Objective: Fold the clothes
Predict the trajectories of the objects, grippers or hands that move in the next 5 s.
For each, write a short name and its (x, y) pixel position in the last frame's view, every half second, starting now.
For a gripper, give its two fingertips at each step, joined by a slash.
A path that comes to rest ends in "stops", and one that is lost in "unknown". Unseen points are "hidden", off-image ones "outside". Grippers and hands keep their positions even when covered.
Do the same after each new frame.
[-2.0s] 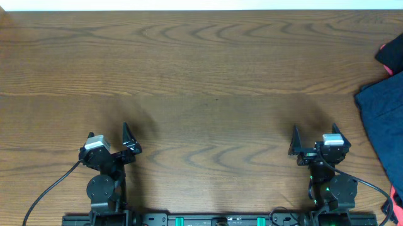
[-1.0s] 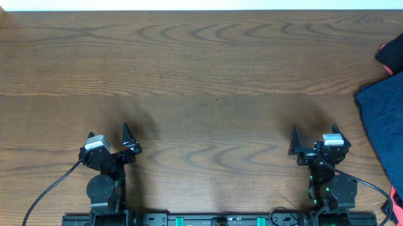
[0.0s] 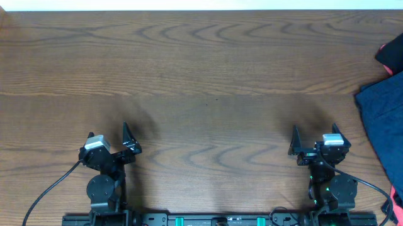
robot's left gripper: (92, 133)/(124, 124) (92, 133)/(124, 124) (92, 133)/(124, 124) (93, 133)/(125, 124) (107, 126)/(139, 124) (100, 103)/(134, 96) (108, 103)/(141, 96) stops
robot's right gripper: (295, 126)/(331, 124) (295, 126)/(331, 124) (295, 126)/(331, 124) (290, 126)/(325, 122) (282, 125)/(314, 117) (276, 97)/(306, 93) (313, 77)/(345, 88) (348, 82)/(377, 99) (350, 105)/(370, 113) (363, 93)/(387, 104) (356, 96)/(381, 106)

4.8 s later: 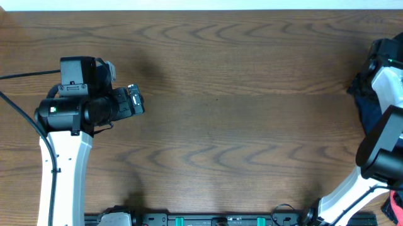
navy blue shorts: (385, 118) (385, 118) (386, 119) (384, 118) (365, 107) (346, 95) (307, 89) (269, 83) (253, 80) stops
robot's left gripper: (109, 106)/(141, 98) (109, 106)/(141, 98) (109, 106)/(141, 99) (109, 107)/(141, 99) (109, 107)/(141, 99) (103, 107)/(136, 99) (86, 110)/(122, 100) (103, 109)/(135, 99) (120, 112)/(147, 102) stops
robot's right gripper: (360, 93)/(385, 104) (358, 96)/(383, 106) (360, 97)/(385, 107) (379, 105)/(379, 105) (377, 72)/(377, 72) (281, 50)/(281, 50) (198, 63)/(225, 58) (270, 84)/(295, 88) (295, 114)/(321, 127) (300, 104)/(315, 115) (291, 118)/(299, 124)

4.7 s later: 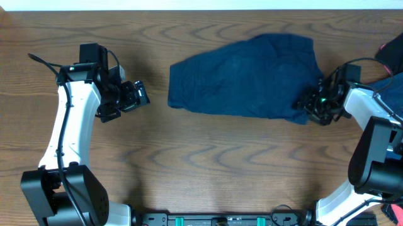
navy blue shorts: (253, 80) (252, 80) (252, 79) (254, 77) (253, 78) (233, 91) (217, 124) (217, 110) (214, 104) (210, 98) (209, 97)
robot's left gripper: (120, 111)/(148, 101) (126, 110)/(154, 103) (135, 105)/(162, 98) (161, 106)/(179, 97) (178, 108)/(179, 107) (145, 87)/(145, 87) (105, 114)/(106, 114) (129, 56)/(130, 56) (106, 65)/(134, 57) (78, 102)/(110, 88) (85, 119)/(114, 104)
robot's right gripper: (292, 110)/(305, 119) (293, 120)/(293, 121) (306, 98)/(306, 98) (307, 98)/(307, 98) (308, 96)/(308, 96) (312, 89)/(312, 89) (344, 83)/(344, 83) (315, 44)/(315, 44) (271, 46)/(293, 56) (281, 97)/(295, 103) (272, 123)/(274, 123)

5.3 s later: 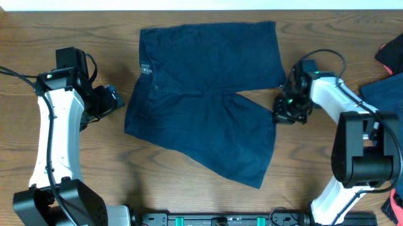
navy blue shorts: (209, 97) (233, 95) (243, 95) (243, 95) (243, 95) (245, 95) (247, 95) (238, 95) (224, 95) stops
robot's left gripper: (86, 121)/(116, 106) (95, 123)/(123, 107) (147, 119)/(169, 112) (165, 93)/(184, 92) (173, 86)/(190, 85) (189, 89)/(197, 89) (192, 88)/(194, 88) (177, 77)/(178, 77) (165, 82)/(165, 82) (161, 85)/(161, 85) (161, 85)/(161, 85)
robot's right gripper: (276, 120)/(276, 120) (303, 91)/(317, 99) (301, 97)/(316, 106) (290, 101)/(304, 107) (287, 102)/(301, 108) (287, 103)/(301, 108) (287, 103)/(301, 109) (292, 103)/(306, 109) (295, 110)/(309, 116) (302, 102)/(313, 108) (303, 105)/(309, 109)

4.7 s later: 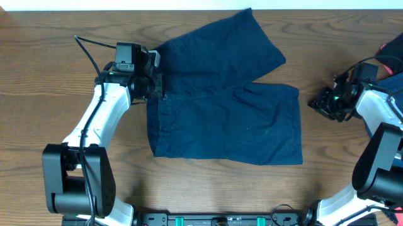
navy blue shorts: (222, 95) (222, 95) (221, 95) (221, 95) (221, 95) (215, 96) (213, 97) (222, 101) (232, 104) (232, 103) (228, 100)
robot's left gripper: (161, 85)/(161, 85) (161, 85)/(161, 85) (161, 86)/(161, 86) (161, 86)/(161, 86) (160, 86)/(161, 86) (149, 91)/(149, 91) (125, 92)/(148, 93) (122, 106)/(149, 105) (135, 85)/(152, 84) (161, 83)/(162, 83) (154, 61)/(154, 61)
robot's right gripper: (310, 103)/(316, 108) (300, 106)/(305, 109) (291, 103)/(292, 103) (290, 105)/(291, 106) (287, 106)/(288, 106) (288, 108)/(288, 108) (288, 108)/(289, 108) (298, 109)/(309, 118) (300, 109)/(317, 120) (311, 94)/(328, 107) (294, 101)/(313, 111)

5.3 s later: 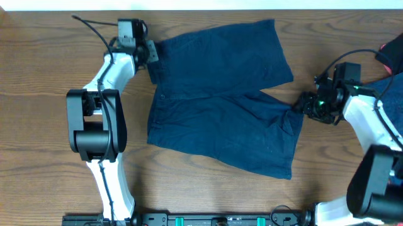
navy blue shorts: (224, 99) (230, 98) (236, 98) (241, 97) (241, 97) (241, 97) (241, 97) (241, 97) (242, 94) stops
robot's left gripper: (146, 52)/(151, 50) (138, 92)/(154, 88) (142, 120)/(158, 116) (161, 132)/(169, 128) (143, 124)/(160, 119) (151, 143)/(168, 136) (164, 150)/(180, 139) (171, 146)/(171, 145) (170, 137)/(171, 136) (170, 137)/(171, 137) (169, 140)/(169, 140)
robot's right gripper: (294, 108)/(308, 113) (291, 107)/(291, 107) (310, 95)/(313, 97) (309, 97)/(317, 103) (321, 106)/(330, 115) (313, 129)/(323, 140) (309, 133)/(321, 144) (309, 136)/(321, 147) (300, 155)/(312, 167) (291, 164)/(301, 173) (300, 157)/(300, 157)

